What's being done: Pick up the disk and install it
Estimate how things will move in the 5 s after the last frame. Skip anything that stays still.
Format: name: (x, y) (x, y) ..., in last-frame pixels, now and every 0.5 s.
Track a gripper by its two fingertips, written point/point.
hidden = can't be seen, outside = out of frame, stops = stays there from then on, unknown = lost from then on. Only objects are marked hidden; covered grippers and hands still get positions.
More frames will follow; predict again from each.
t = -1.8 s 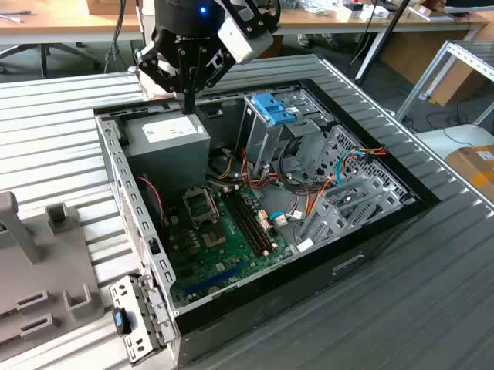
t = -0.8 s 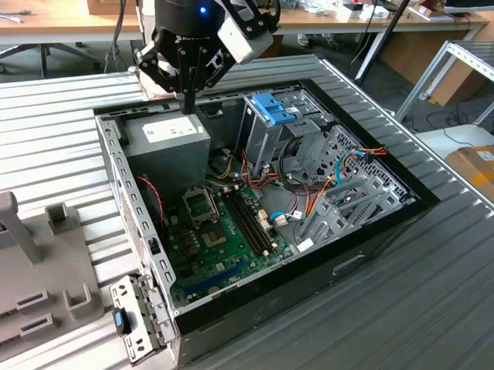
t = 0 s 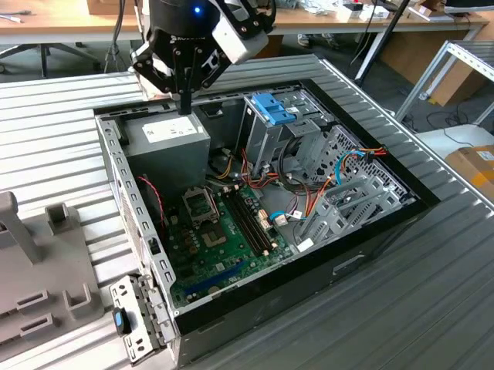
gripper: (182, 112)/(182, 112) (174, 113)/(173, 114) (170, 114)/(169, 114) (164, 115)/(163, 115) (161, 116)/(160, 116) (157, 116)/(157, 116) (153, 117)/(153, 117) (148, 118)/(147, 118) (143, 119)/(143, 119) (139, 119)/(139, 120) (134, 120)/(134, 120)

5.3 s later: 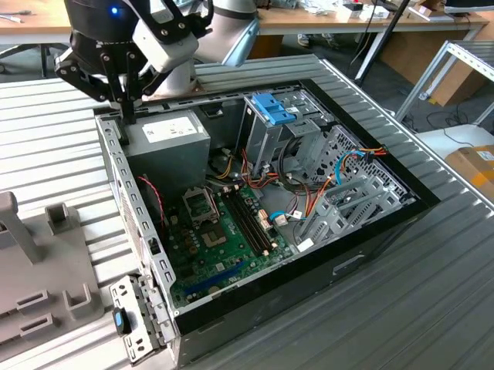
gripper: (127, 122)/(127, 122) (120, 123)/(120, 123) (113, 124)/(113, 124) (106, 125)/(106, 125) (99, 126)/(98, 127) (91, 128)/(91, 128) (86, 129)/(85, 129) (80, 130)/(80, 130) (73, 131)/(73, 131) (68, 132)/(68, 132) (60, 133)/(59, 133)

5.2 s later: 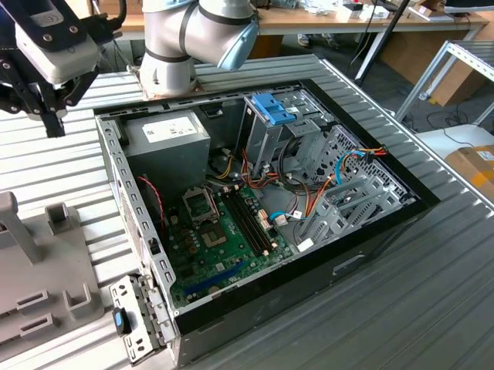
gripper: (56, 134)/(56, 134) (45, 136)/(44, 136) (34, 138)/(33, 138) (20, 140)/(20, 140) (12, 142)/(11, 142) outside outside outside outside outside outside

